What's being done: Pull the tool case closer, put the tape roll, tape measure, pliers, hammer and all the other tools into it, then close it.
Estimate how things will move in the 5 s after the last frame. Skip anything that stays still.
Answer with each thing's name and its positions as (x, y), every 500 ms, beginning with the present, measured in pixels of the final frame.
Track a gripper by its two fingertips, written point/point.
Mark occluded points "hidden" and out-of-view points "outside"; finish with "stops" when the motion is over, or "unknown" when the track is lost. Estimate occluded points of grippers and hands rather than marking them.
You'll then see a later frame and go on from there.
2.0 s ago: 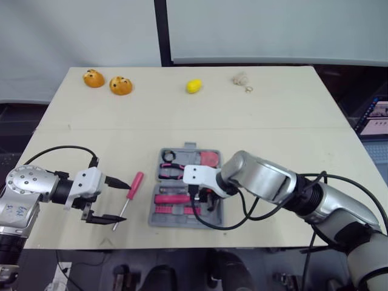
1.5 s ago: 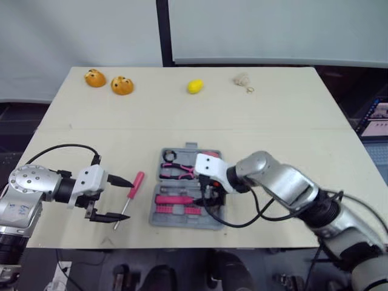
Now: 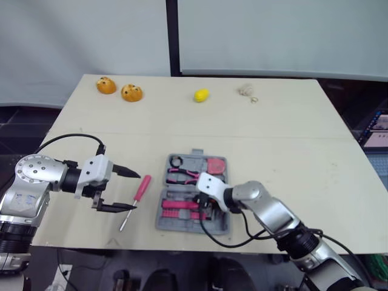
pink-handled screwdriver: (136, 200) (132, 200) (132, 200) (133, 200) (133, 199) (136, 197) (138, 196) (138, 196) (137, 195) (136, 194) (135, 192)
left gripper: (141, 177)/(137, 207) (143, 175)/(139, 204) (142, 175)/(138, 204) (142, 174)/(139, 204) (104, 189)/(112, 212) (70, 199)/(88, 215) (81, 196)/(99, 207) (111, 192)/(125, 198) (134, 189)/(146, 190) (133, 187)/(145, 187) (127, 180)/(139, 184)
right gripper: (193, 198)/(193, 201) (188, 201)/(189, 204) (188, 202)/(189, 205) (195, 204)/(196, 207) (267, 198)/(260, 214) (329, 191)/(314, 213) (314, 188)/(299, 212) (271, 186)/(260, 215) (238, 185)/(229, 217) (241, 187)/(232, 218) (244, 189)/(234, 219)

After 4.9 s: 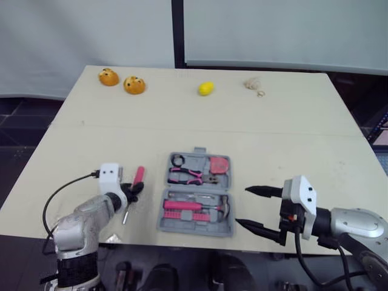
pink-handled screwdriver: (135, 192) (135, 192) (133, 192) (133, 192) (128, 192) (118, 178) (108, 187) (120, 193) (123, 193) (128, 194) (130, 194)
left gripper: (132, 185)/(144, 185) (107, 159)/(119, 179) (136, 170)/(119, 192) (141, 177)/(126, 188) (135, 182)/(124, 187) (121, 174)/(118, 180) (112, 185)/(111, 191) (124, 191)/(123, 195) (122, 191)/(125, 195) (100, 194)/(118, 198) (116, 204)/(129, 201)
right gripper: (244, 189)/(235, 219) (242, 189)/(233, 219) (239, 199)/(231, 233) (241, 202)/(231, 236) (241, 202)/(231, 236) (236, 200)/(228, 234) (231, 197)/(223, 230) (231, 197)/(222, 230) (230, 196)/(222, 228) stops

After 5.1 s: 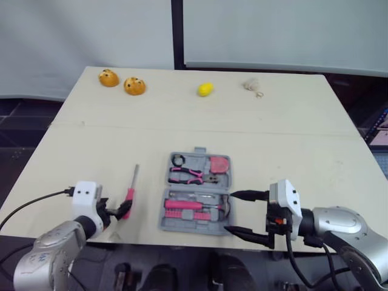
pink-handled screwdriver: (130, 194) (131, 194) (132, 193) (146, 191) (161, 188) (179, 208) (190, 220) stops
left gripper: (121, 207)/(132, 202) (126, 198)/(137, 196) (127, 195)/(138, 194) (144, 190)/(150, 193) (161, 185)/(162, 192) (179, 202)/(179, 212) (190, 215)/(190, 224) (193, 217)/(191, 225) (194, 216)/(190, 224) (193, 216)/(189, 223) (192, 217)/(188, 221)
right gripper: (230, 195)/(223, 227) (232, 196)/(226, 228) (232, 197)/(225, 229) (248, 203)/(242, 235) (265, 209)/(259, 242) (269, 215)/(263, 249) (269, 219)/(262, 255) (268, 219)/(261, 254) (268, 217)/(260, 251) stops

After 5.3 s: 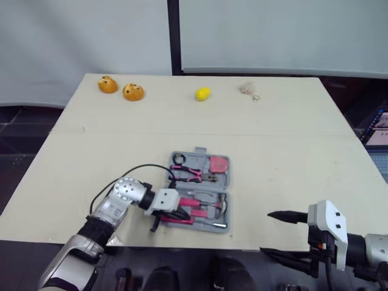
left gripper: (190, 217)/(188, 219) (180, 205)/(178, 207) (169, 193)/(168, 195) (159, 181)/(158, 183) (167, 181)/(166, 183) (173, 184)/(172, 186) (174, 185)/(172, 187) (172, 205)/(171, 209) (182, 215)/(181, 219) stops
right gripper: (267, 215)/(259, 248) (256, 206)/(251, 229) (245, 197)/(244, 210) (234, 189)/(236, 192) (232, 188)/(233, 191) (228, 188)/(230, 190) (228, 188)/(230, 190) (241, 181)/(235, 192) (229, 169)/(230, 172) (218, 164)/(221, 167) (210, 161)/(213, 165)

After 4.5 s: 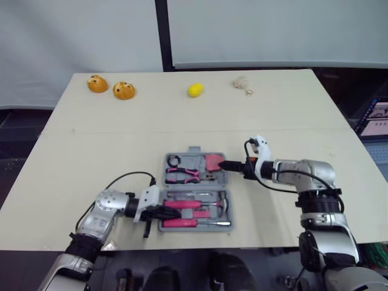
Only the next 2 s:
gray tool case: (195, 191) (195, 191) (194, 190) (193, 189) (198, 210)
left gripper: (181, 213)/(181, 216) (181, 213)/(180, 216) (180, 214)/(179, 217) (179, 213)/(178, 216) (117, 226)/(115, 252)
right gripper: (218, 164)/(221, 167) (210, 161)/(213, 165) (208, 164)/(212, 167) (207, 162)/(210, 165) (233, 192)/(237, 220)

